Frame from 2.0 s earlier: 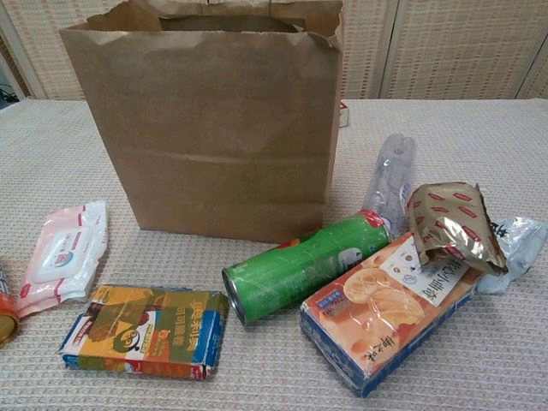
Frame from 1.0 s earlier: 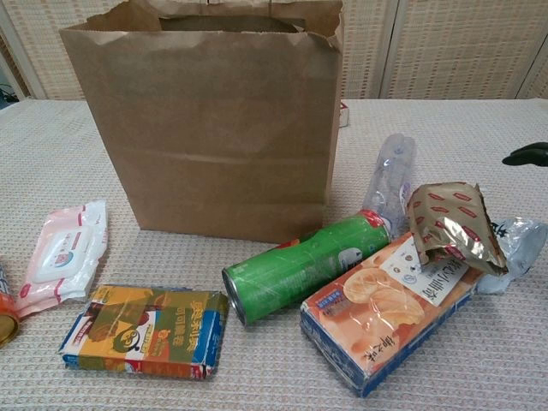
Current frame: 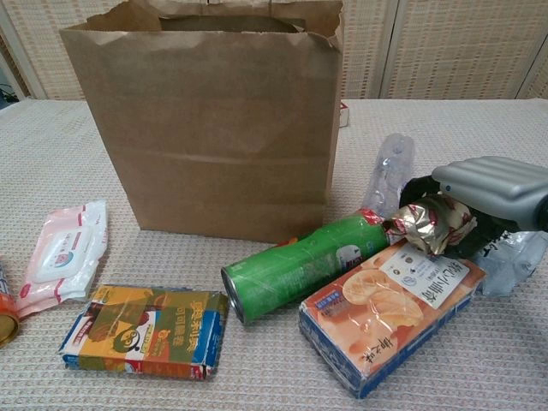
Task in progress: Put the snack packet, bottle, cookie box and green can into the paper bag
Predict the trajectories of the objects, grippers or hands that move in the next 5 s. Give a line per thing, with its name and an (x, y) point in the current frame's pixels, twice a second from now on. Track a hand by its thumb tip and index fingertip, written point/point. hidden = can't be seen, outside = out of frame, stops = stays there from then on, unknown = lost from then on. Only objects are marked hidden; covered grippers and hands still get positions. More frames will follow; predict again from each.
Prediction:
gold snack packet: (437, 223) (467, 161) hidden (265, 2) (241, 28) hidden hidden hidden hidden hidden hidden
silver-white snack packet: (489, 242) (490, 244) (490, 244) (490, 244) (490, 244) (490, 244) (490, 244) (490, 244) (488, 243) (488, 235) (503, 148)
right robot hand: (447, 252)/(401, 211) (468, 176)/(438, 134) outside outside (220, 43)/(190, 4) outside (512, 98)/(504, 23) (523, 227)/(486, 139) (491, 266)/(458, 184) (477, 251)/(456, 200) (502, 200)/(484, 154)

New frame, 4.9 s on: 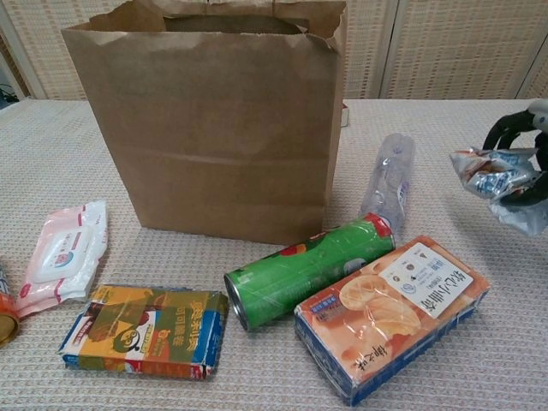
silver-white snack packet: (508, 184) (483, 3) hidden (293, 15) hidden hidden hidden hidden hidden hidden hidden
clear plastic bottle: (389, 187) (389, 187) (389, 187) (389, 187) (389, 187) (389, 187) (389, 187) (389, 187) (389, 187) (378, 188) (423, 147)
green chip can: (308, 271) (308, 271) (308, 271) (308, 271) (308, 271) (308, 271) (308, 271) (308, 271) (308, 271) (297, 273) (296, 277)
yellow and blue snack box: (145, 331) (145, 331) (145, 331) (145, 331) (145, 331) (145, 331) (145, 331) (145, 331) (145, 331) (137, 335) (134, 337)
right robot hand: (502, 200)/(484, 154) outside outside (276, 33)/(257, 9) outside outside (494, 156)/(438, 71) (441, 208)/(366, 145) (425, 223)/(357, 165) (392, 216)/(356, 187) (432, 173)/(397, 140)

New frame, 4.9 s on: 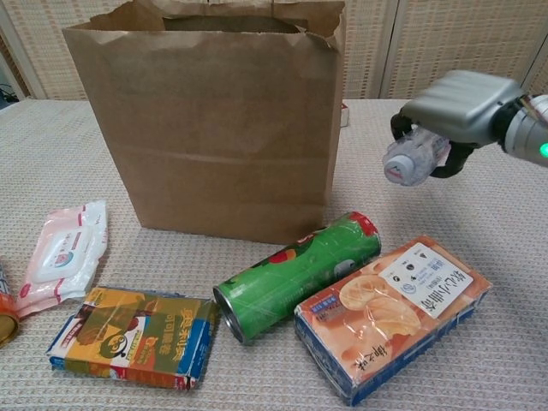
clear plastic bottle: (423, 147) hidden hidden hidden (297, 2) (296, 21) (281, 20) hidden hidden hidden hidden
right robot hand: (432, 173)/(397, 140) outside outside outside outside (315, 19)/(272, 3) outside outside (477, 91)/(484, 0) (538, 283)/(466, 179) (507, 325)/(412, 229)

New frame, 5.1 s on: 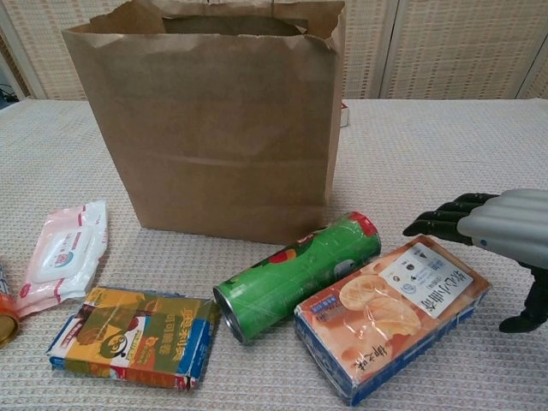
orange cookie box: (390, 315) (390, 315) (390, 315) (386, 290) (400, 102) hidden (250, 5) (253, 11) hidden (272, 65) hidden
right robot hand: (501, 327)/(404, 233) (485, 330)/(394, 239) (458, 336)/(375, 246) (452, 312)/(392, 229) (465, 163)/(435, 59) outside outside outside outside (438, 9)/(420, 0) (496, 198)/(406, 108)

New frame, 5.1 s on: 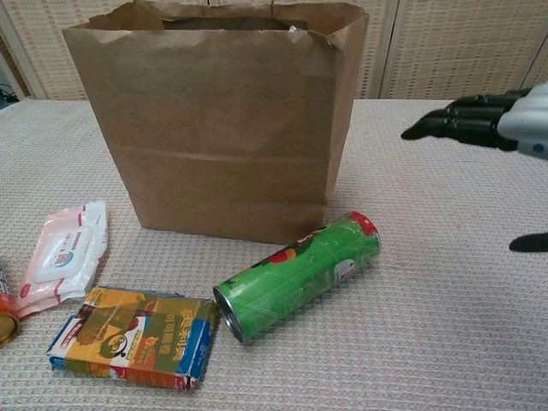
green chip can: (296, 277) (296, 277) (300, 280) (308, 287) (370, 231) (440, 50) hidden hidden (230, 9) hidden hidden
right robot hand: (510, 246)/(402, 135) (430, 315)/(323, 221) (356, 319)/(274, 241) (316, 323)/(263, 268) (356, 269)/(308, 206) (402, 63)/(365, 38) outside outside (195, 9)/(181, 0) (214, 8)/(188, 0) outside

